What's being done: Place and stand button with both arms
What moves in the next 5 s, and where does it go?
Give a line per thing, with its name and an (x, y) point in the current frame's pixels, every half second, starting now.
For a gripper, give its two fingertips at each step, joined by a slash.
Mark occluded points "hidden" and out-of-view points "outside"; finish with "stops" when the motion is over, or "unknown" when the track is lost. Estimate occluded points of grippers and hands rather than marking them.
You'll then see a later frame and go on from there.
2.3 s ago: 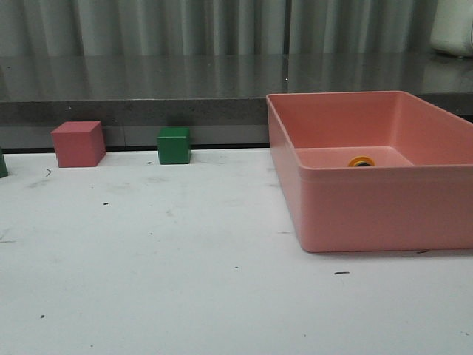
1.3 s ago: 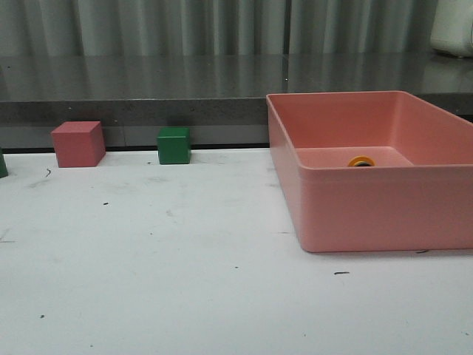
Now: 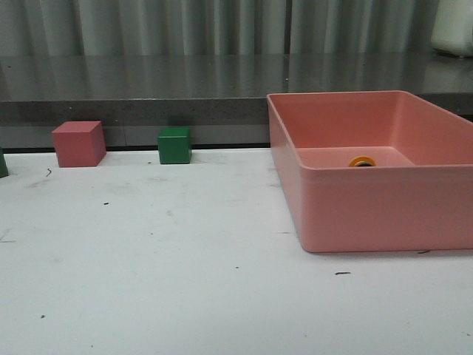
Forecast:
yellow-capped push button: (368, 180) (368, 180) (368, 180) (368, 180) (368, 180) (372, 164) (360, 79) (211, 59) (127, 146) (125, 212) (126, 221)
robot's right gripper: outside outside (434, 58)/outside (343, 134)/(393, 141) (340, 175)/(387, 183) (350, 182)/(378, 187) (356, 69)/(385, 76) (182, 33)/(218, 43) (70, 163)/(110, 166) (103, 220)/(138, 225) (100, 222)/(142, 229)

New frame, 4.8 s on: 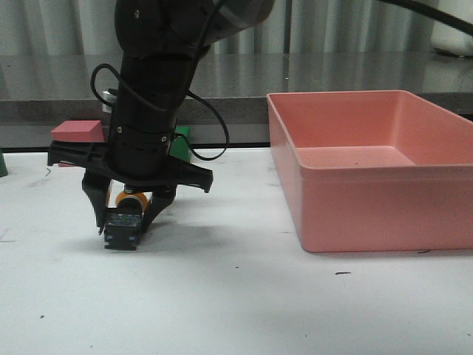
robot's left gripper: outside outside outside outside outside outside outside outside (20, 72)/(90, 66) (86, 181)/(151, 182) (92, 221)/(153, 219)
robot's right gripper: (104, 223)/(139, 228) (91, 202)/(139, 210) (129, 112)/(129, 112) (326, 31)/(326, 31) outside outside stops

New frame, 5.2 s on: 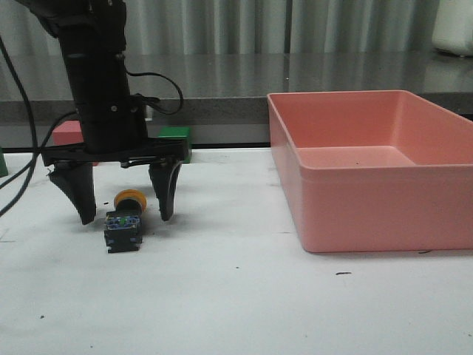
yellow-capped push button: (125, 221) (123, 220) (115, 156) (77, 113) (67, 115) (81, 151) (84, 188) (85, 198) stops
robot's left gripper: (99, 225)/(158, 222) (118, 223)/(142, 221) (128, 158)/(150, 157) (56, 100)/(80, 98) (55, 111)/(77, 109) (83, 166)/(103, 169) (84, 184)/(104, 187) (85, 194)/(105, 198) (77, 190)/(113, 196) (40, 64)/(81, 68) outside

